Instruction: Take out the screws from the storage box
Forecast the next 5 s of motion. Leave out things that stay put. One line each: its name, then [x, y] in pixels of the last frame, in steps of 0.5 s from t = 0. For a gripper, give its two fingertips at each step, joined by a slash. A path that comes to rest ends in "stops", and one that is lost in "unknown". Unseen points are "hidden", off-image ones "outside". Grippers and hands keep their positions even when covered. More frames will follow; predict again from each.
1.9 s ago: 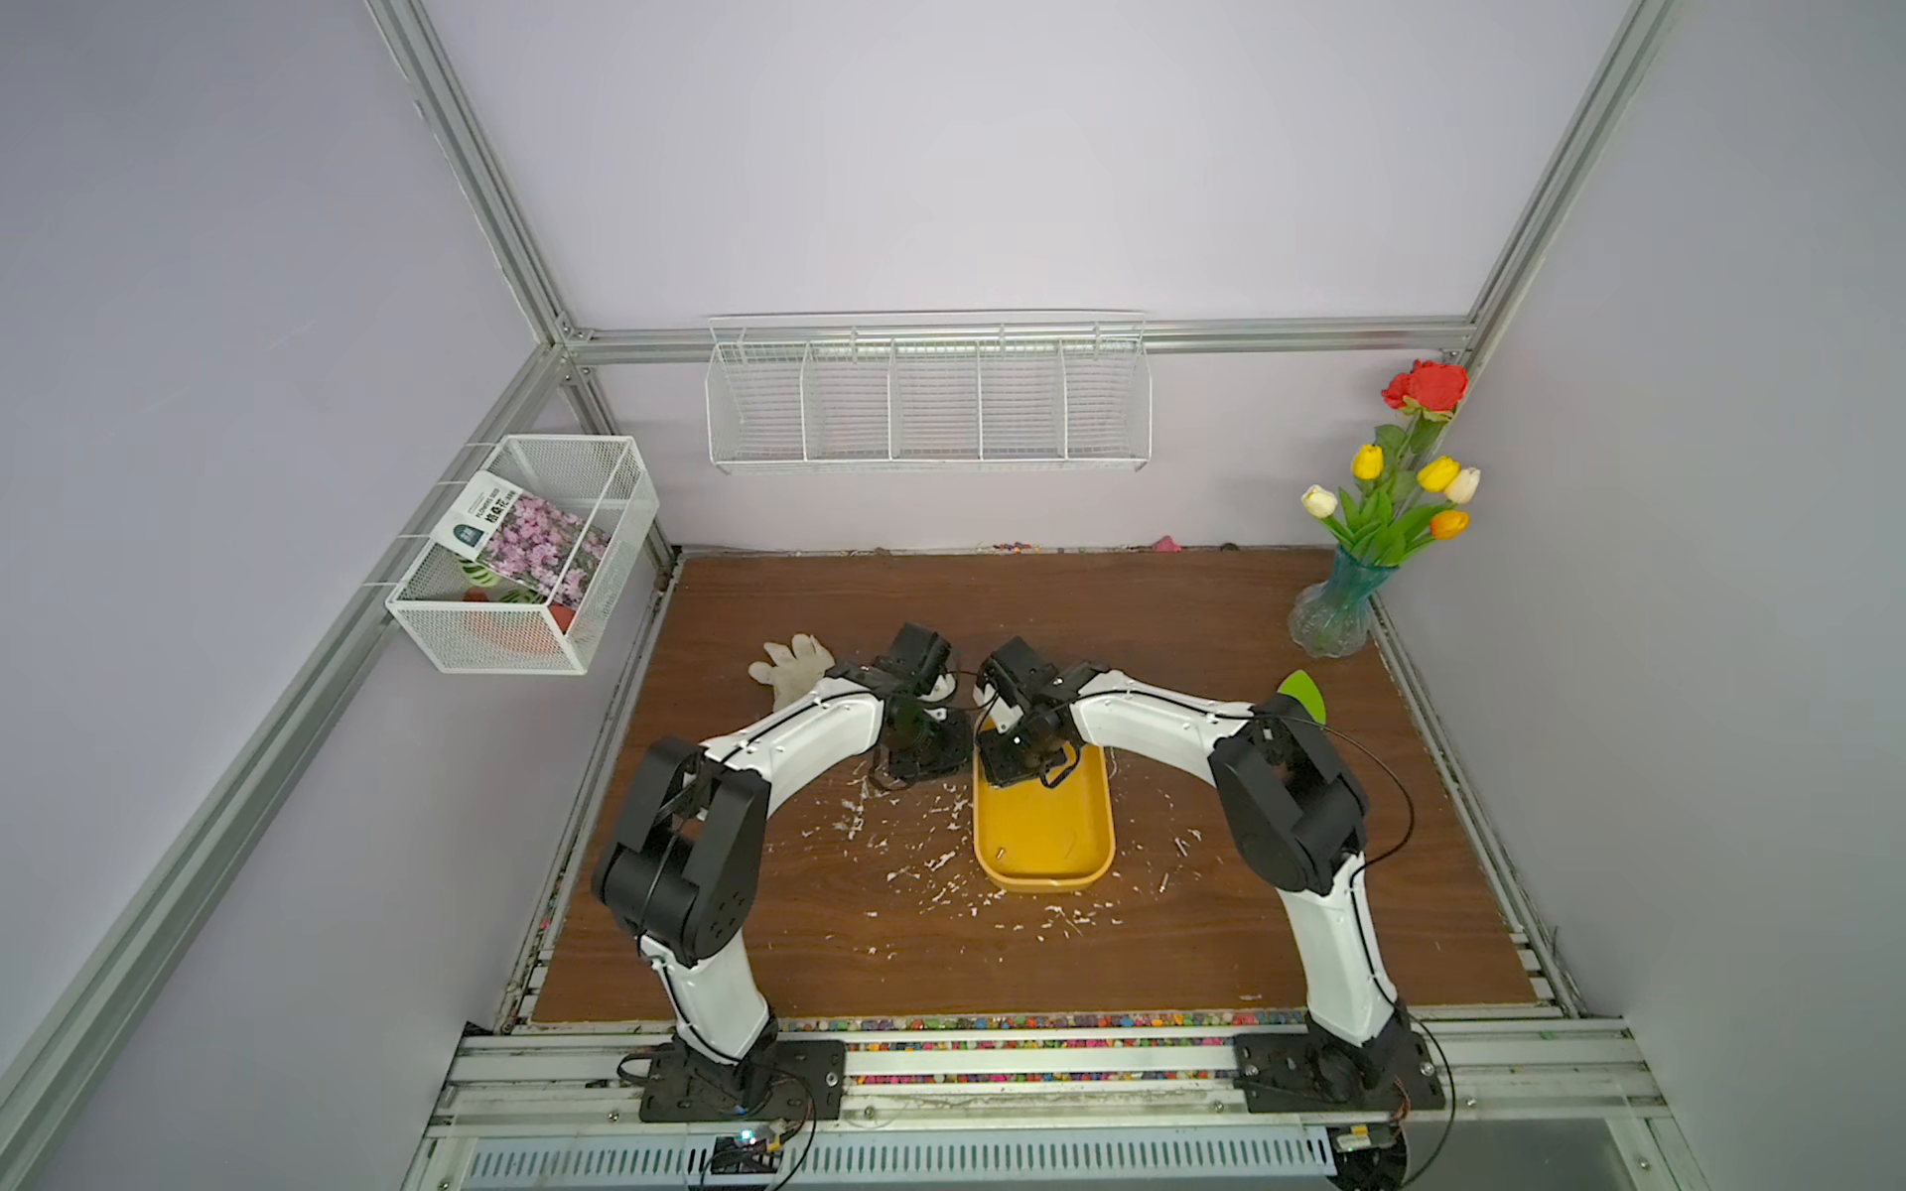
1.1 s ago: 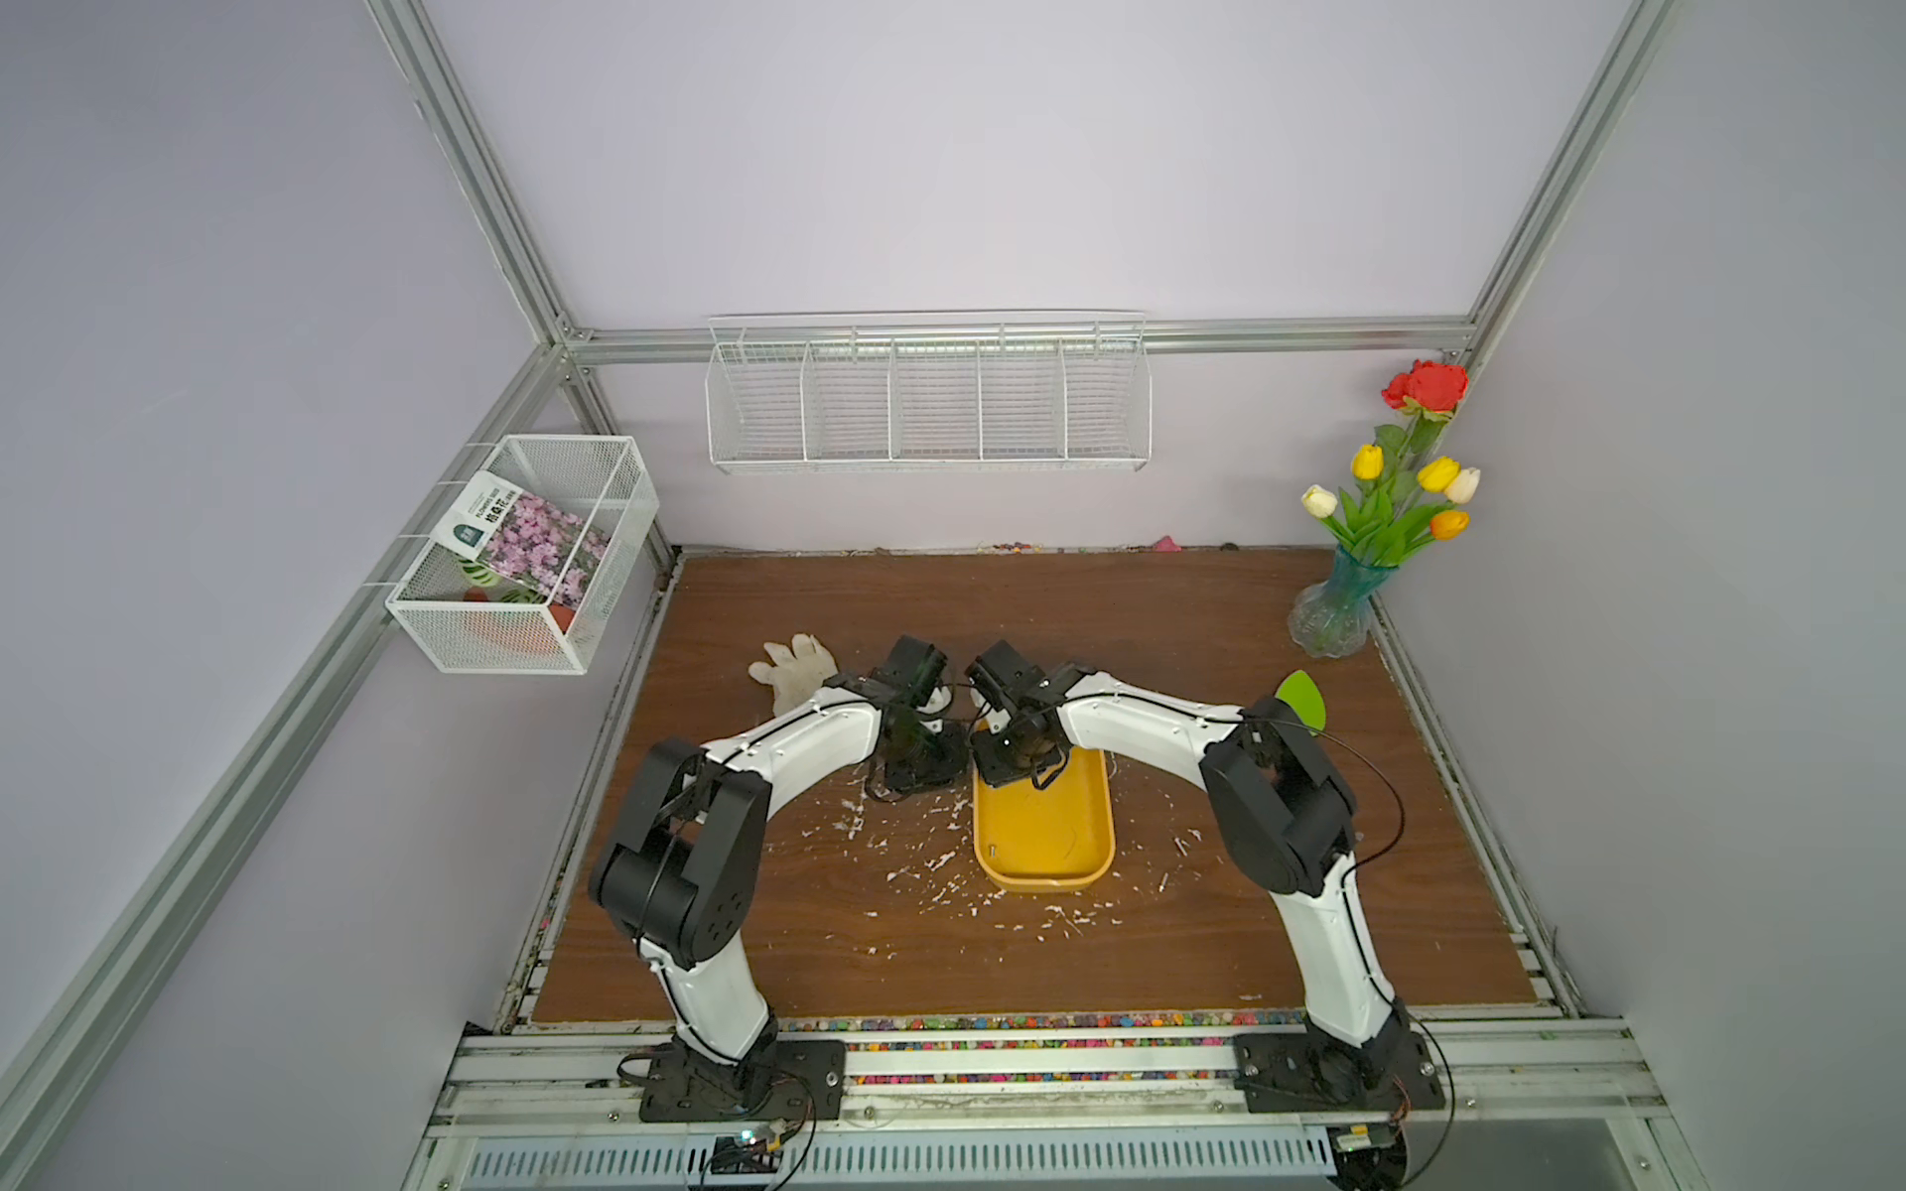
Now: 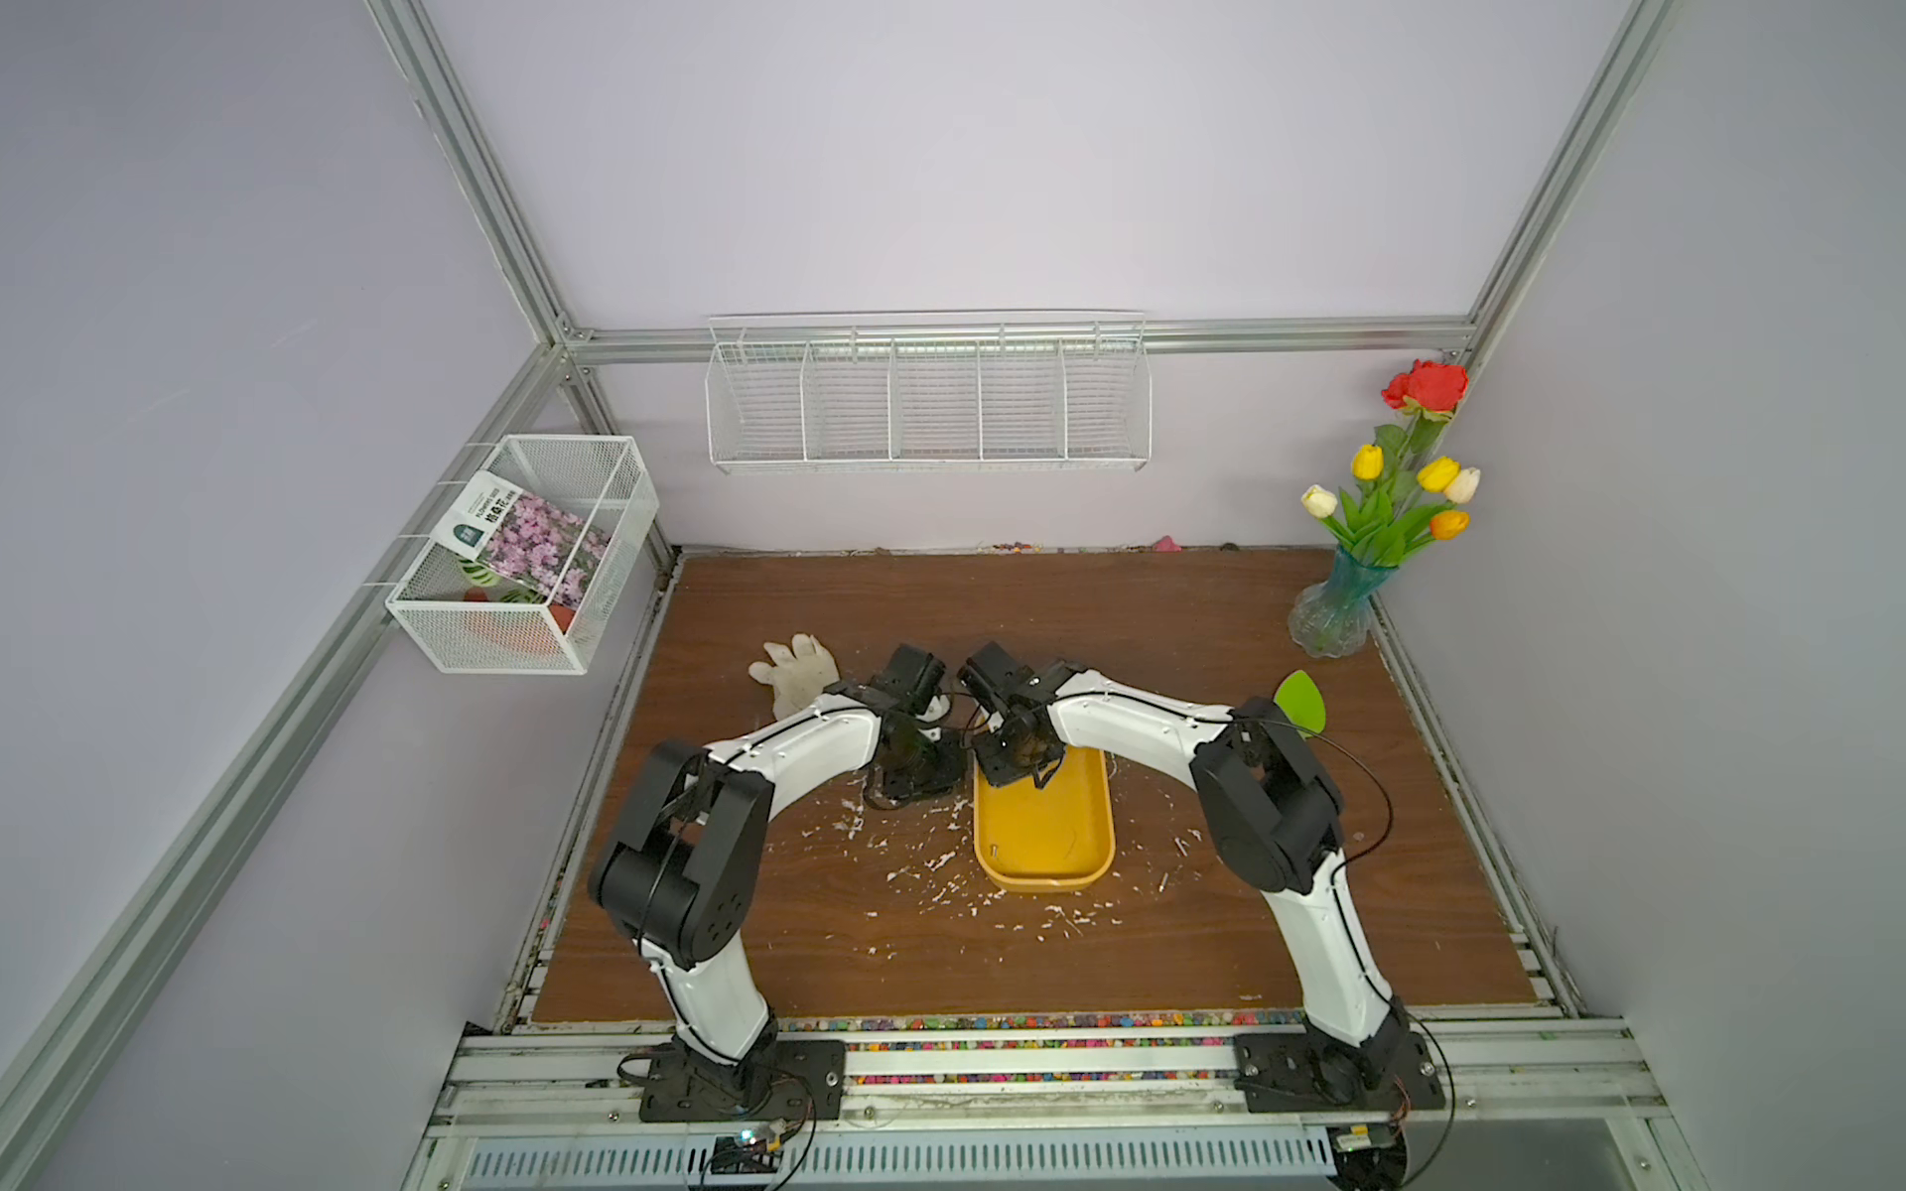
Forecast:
left gripper: [929, 777]/[944, 774] [919, 777]/[934, 774] [920, 758]/[935, 755] [967, 727]/[981, 727] [1001, 752]/[1016, 754] stops
right gripper: [995, 762]/[1001, 759] [997, 762]/[1003, 759] [1041, 755]/[1047, 752] [1136, 752]/[1142, 749] [1171, 812]/[1177, 809] stops

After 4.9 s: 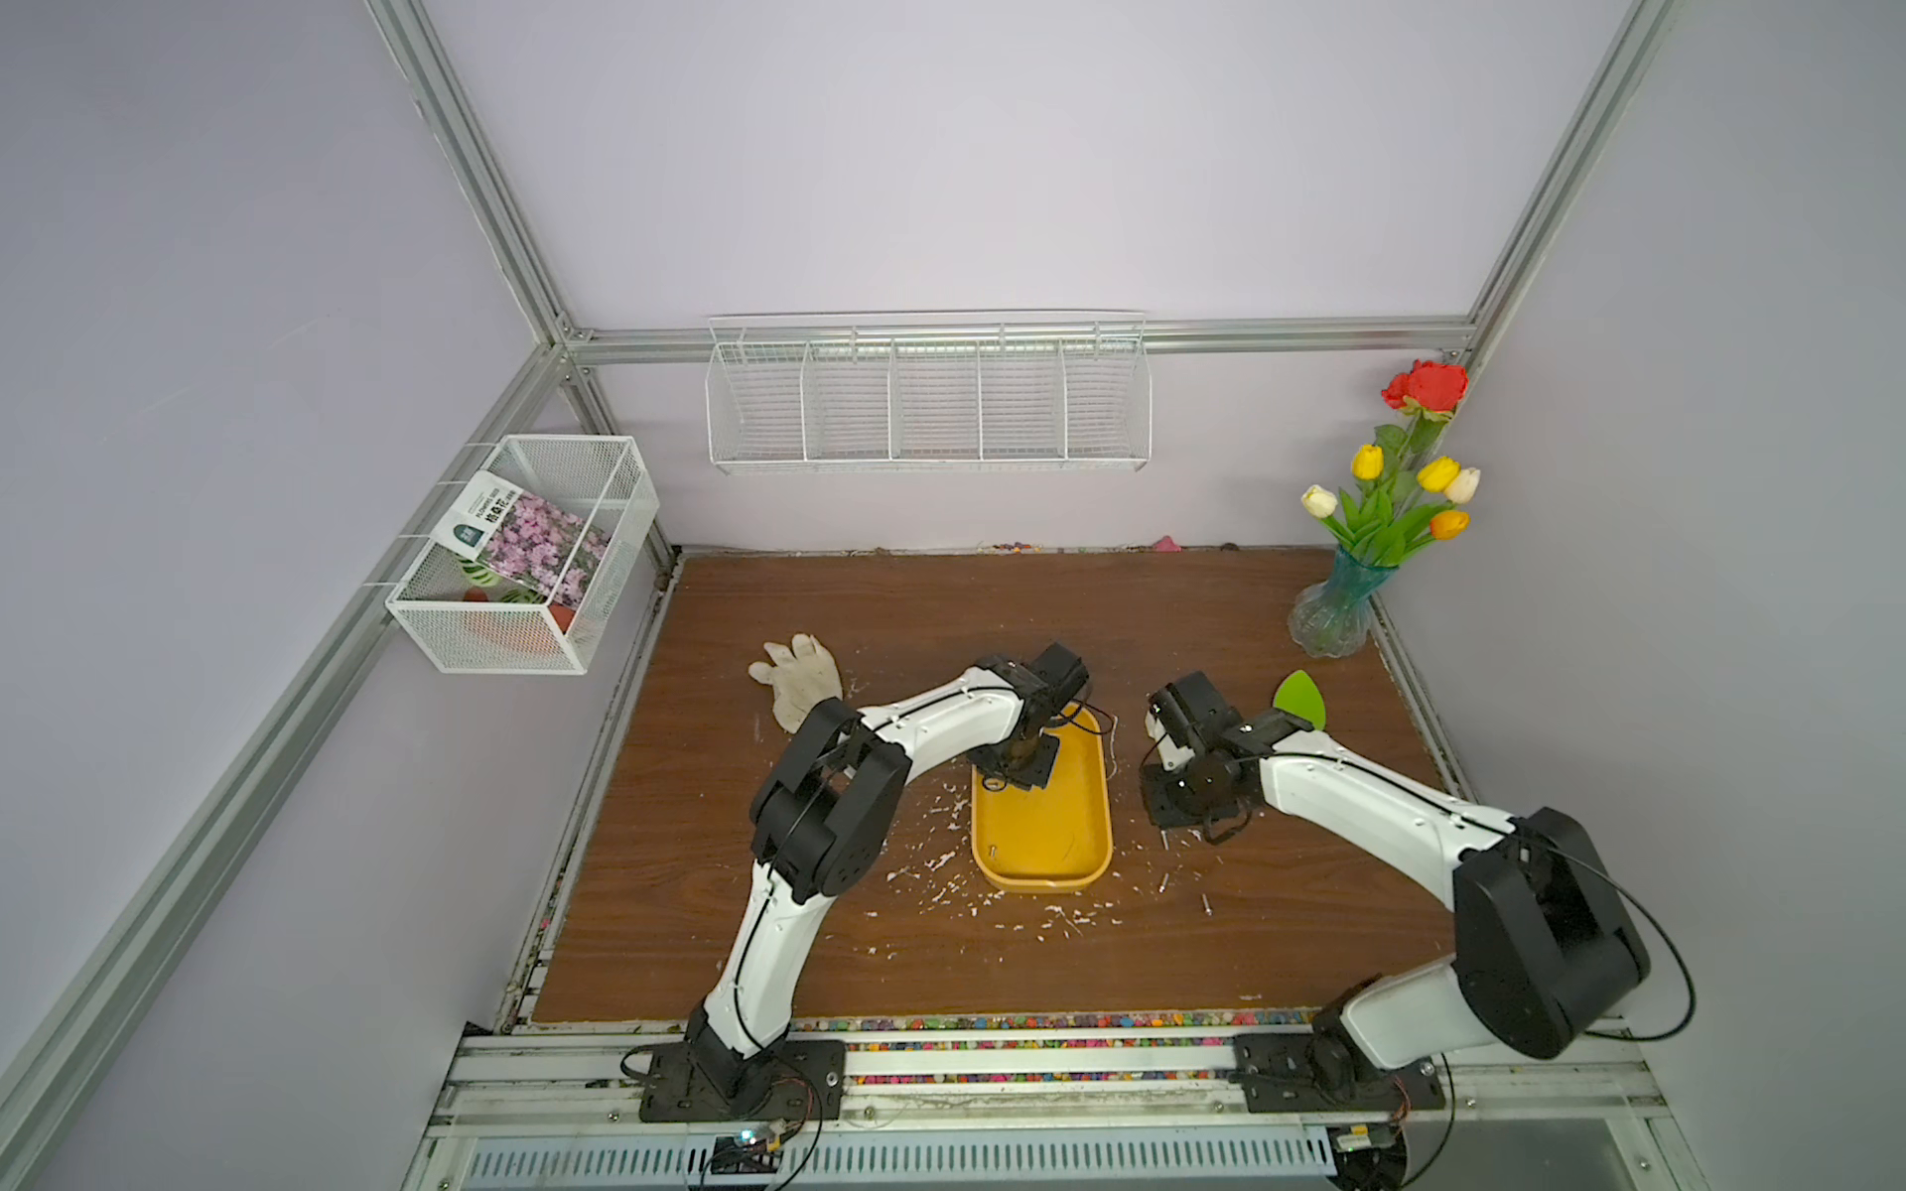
left gripper: [1010, 759]/[1021, 762] [1010, 760]/[1018, 763] [1002, 758]/[1008, 760] [964, 734]/[970, 735] [911, 775]/[917, 775] [907, 796]/[913, 796] stops
right gripper: [1162, 804]/[1173, 798] [1162, 803]/[1173, 797] [1155, 793]/[1167, 787] [1123, 767]/[1135, 761] [1043, 774]/[1055, 766] [1008, 780]/[1020, 771] stops

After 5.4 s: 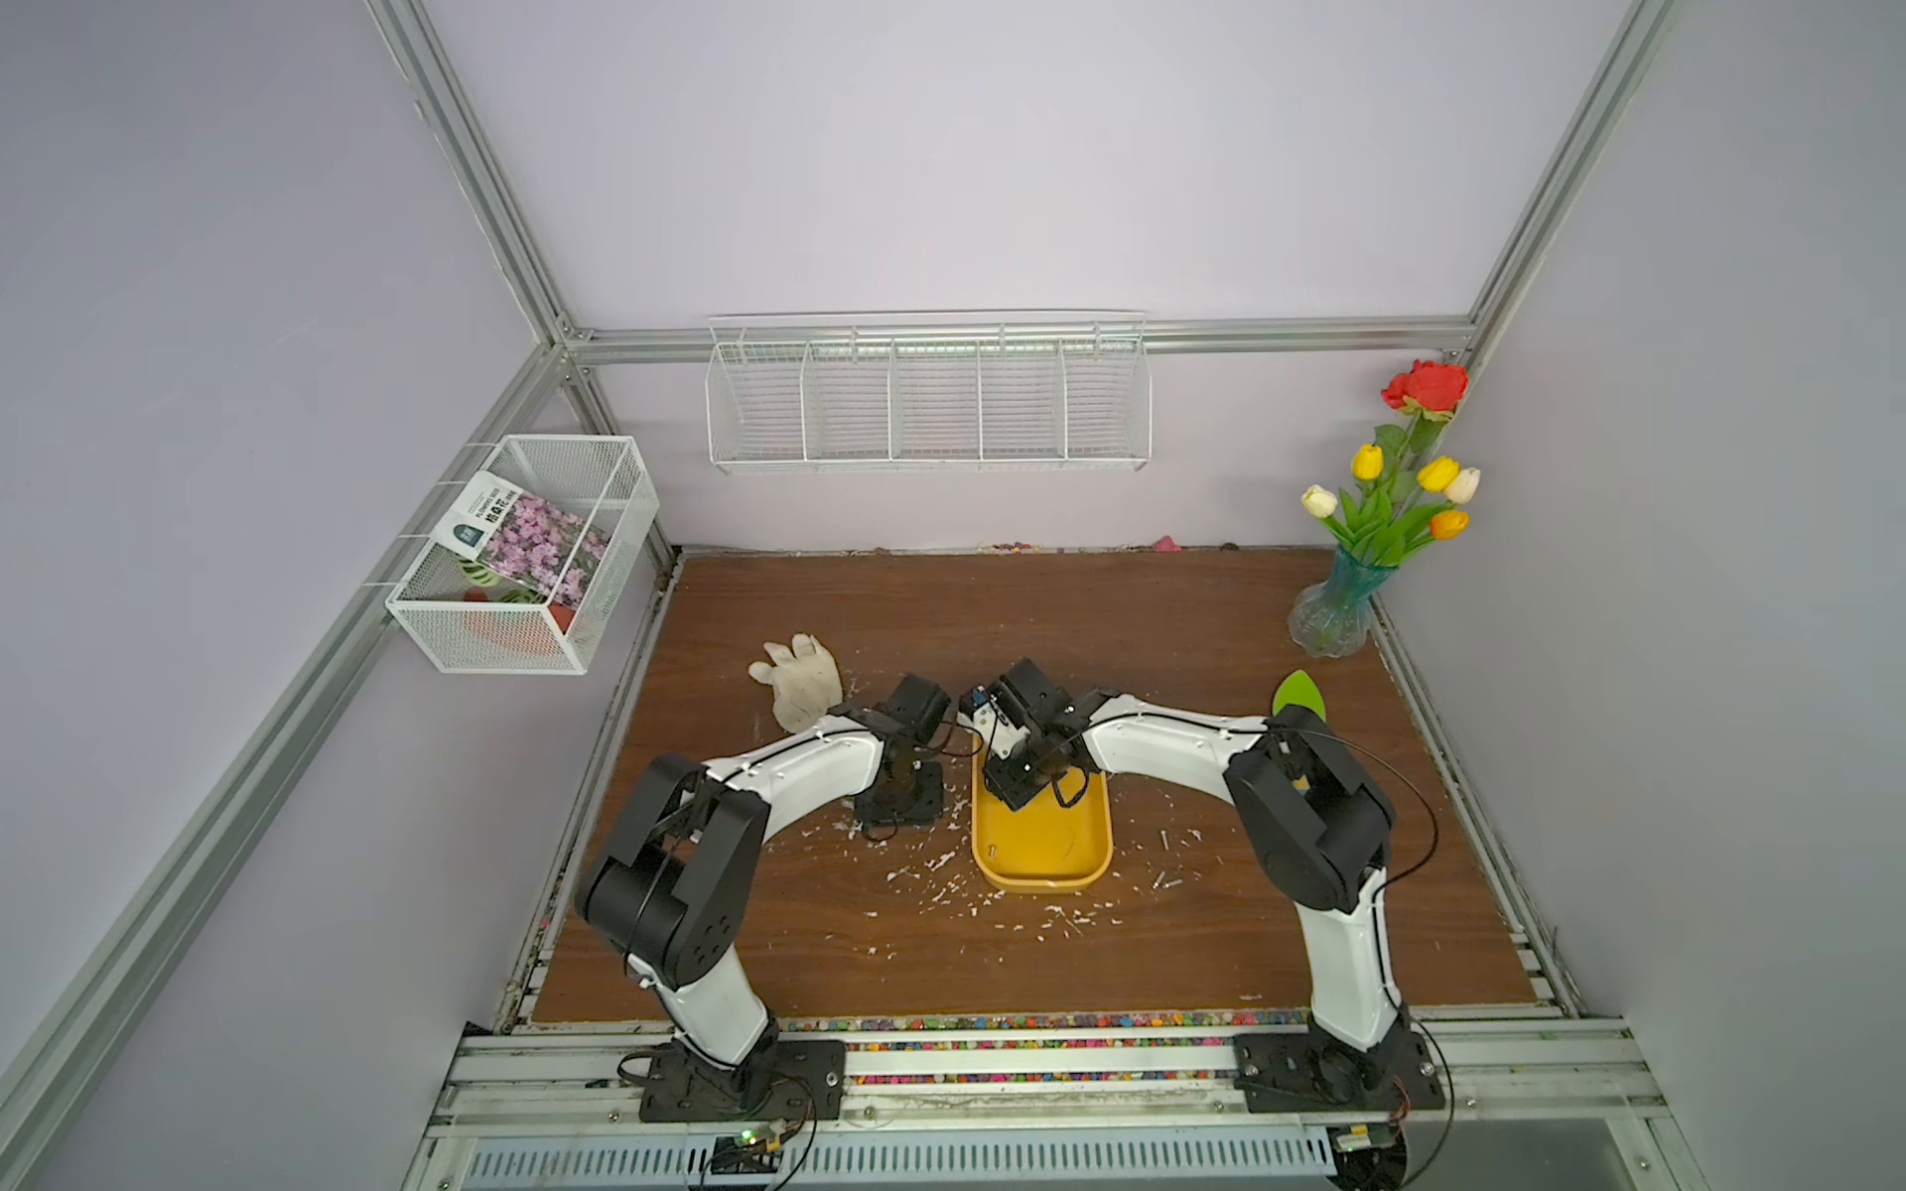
left gripper: [905, 798]/[917, 798] [905, 798]/[917, 798] [909, 784]/[922, 784] [912, 770]/[926, 770] [913, 762]/[928, 762] [908, 771]/[923, 771] [905, 772]/[920, 772] [907, 772]/[921, 772] [913, 760]/[928, 760] [924, 749]/[939, 747] [971, 752]/[984, 747]
right gripper: [998, 777]/[1007, 771] [998, 777]/[1007, 771] [1009, 774]/[1019, 767] [1021, 771]/[1032, 763] [1026, 764]/[1038, 755] [1008, 747]/[1020, 738] [1000, 747]/[1012, 738] [999, 746]/[1011, 737] [1008, 744]/[1020, 735] [1029, 757]/[1041, 748] [1050, 759]/[1062, 750]

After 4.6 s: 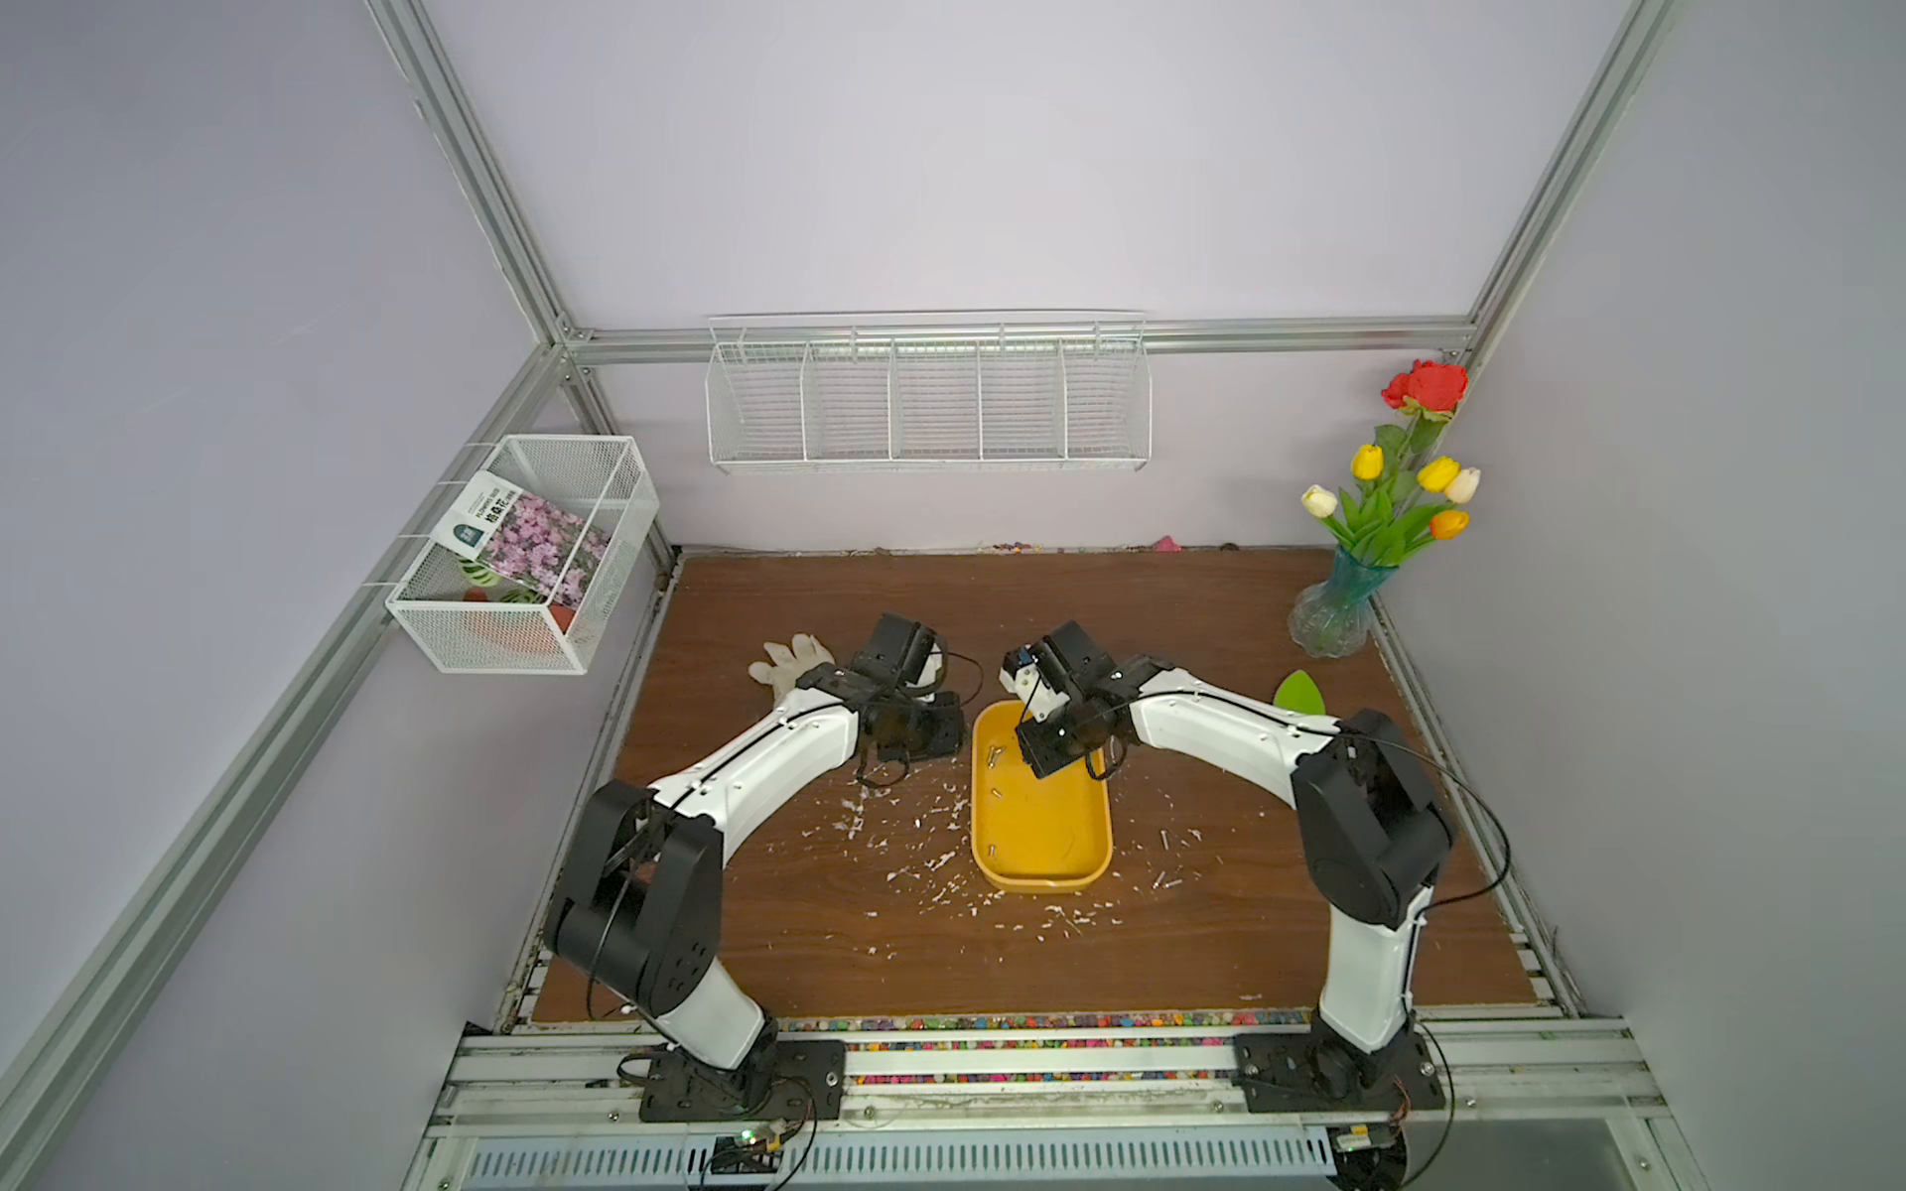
left gripper: [926, 747]/[941, 744] [983, 753]/[995, 747] [977, 756]/[989, 750] [974, 765]/[986, 759] [968, 768]/[980, 762] [968, 768]/[980, 762] [979, 761]/[992, 756] [1028, 759]/[1043, 760] [1043, 771]/[1058, 774] stops
right gripper: [1033, 759]/[1045, 750] [1054, 759]/[1066, 750] [1042, 774]/[1054, 765] [1037, 777]/[1049, 768] [1036, 777]/[1045, 771] [1039, 777]/[1045, 774] [1086, 765]/[1092, 762] [1178, 784]/[1183, 781] [1181, 821]/[1187, 818] stops

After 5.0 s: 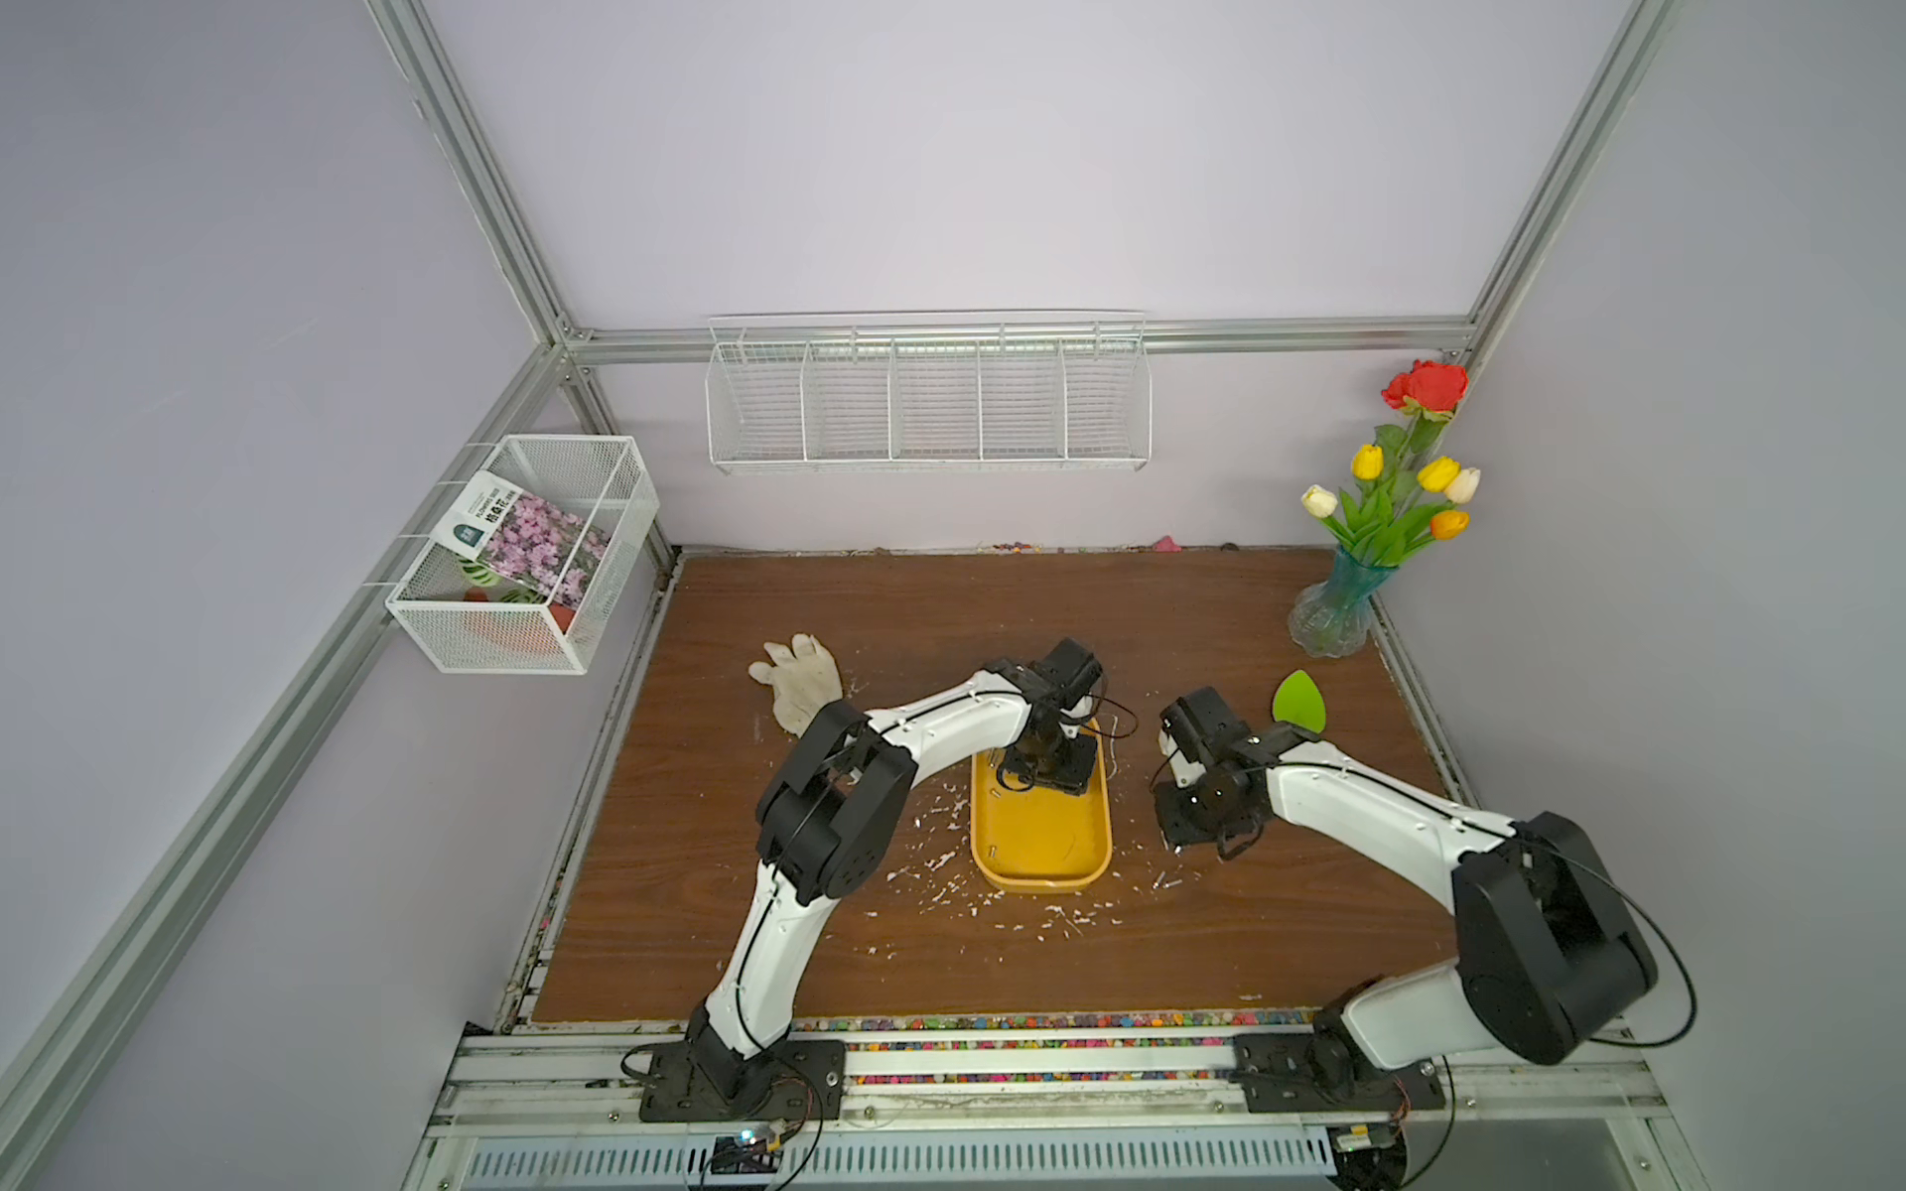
left gripper: [1057, 768]/[1072, 771] [1066, 768]/[1078, 771] [1069, 768]/[1078, 771] [1043, 752]/[1049, 755] [1004, 727]/[1010, 729] [896, 792]/[902, 792] [896, 807]/[902, 807] [896, 807]/[905, 807] [894, 805]/[908, 805] [895, 799]/[910, 799] [905, 775]/[920, 777]
right gripper: [1173, 816]/[1185, 810] [1173, 813]/[1185, 807] [1173, 810]/[1185, 804] [1161, 796]/[1173, 790] [1144, 774]/[1155, 768] [1036, 768]/[1048, 759] [1001, 780]/[1012, 771] [992, 777]/[1004, 768] [990, 775]/[997, 770] [991, 774]/[997, 771] [1023, 767]/[1029, 764]

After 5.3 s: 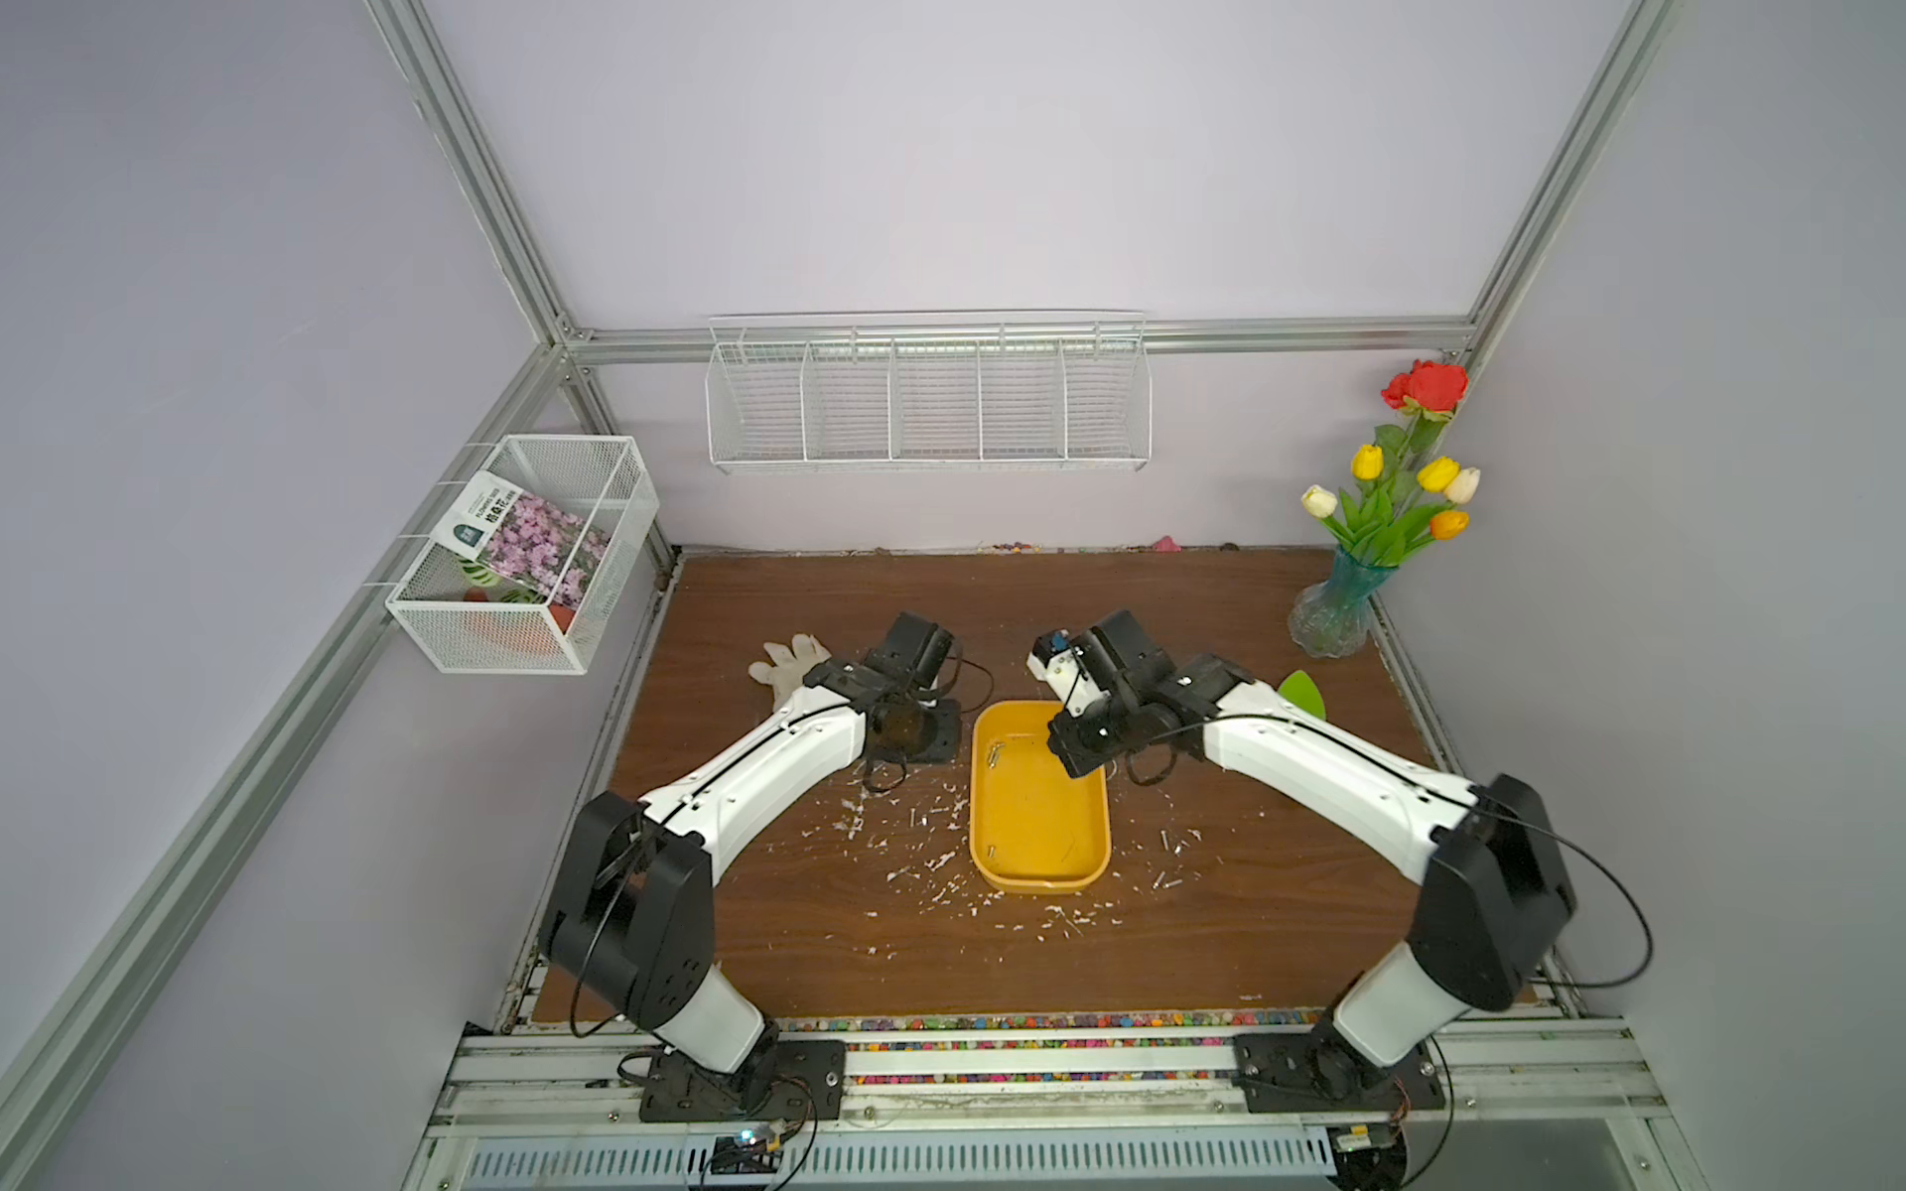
left gripper: [917, 750]/[932, 753] [953, 753]/[968, 757] [988, 755]/[1003, 760] [1008, 756]/[1022, 762] [1008, 756]/[1019, 761] [1011, 756]/[1019, 759] [1014, 756]/[1020, 759] [996, 743]/[1002, 746] [946, 743]/[952, 744] [896, 765]/[902, 765] [890, 768]/[896, 768]
right gripper: [1066, 756]/[1072, 753] [1104, 784]/[1110, 780] [1142, 811]/[1148, 806] [1163, 828]/[1172, 822] [1158, 817]/[1170, 811] [1155, 805]/[1167, 799] [1155, 800]/[1167, 794] [1123, 780]/[1135, 773] [1061, 760]/[1073, 751] [1011, 757]/[1023, 749] [1001, 759]/[1012, 750]

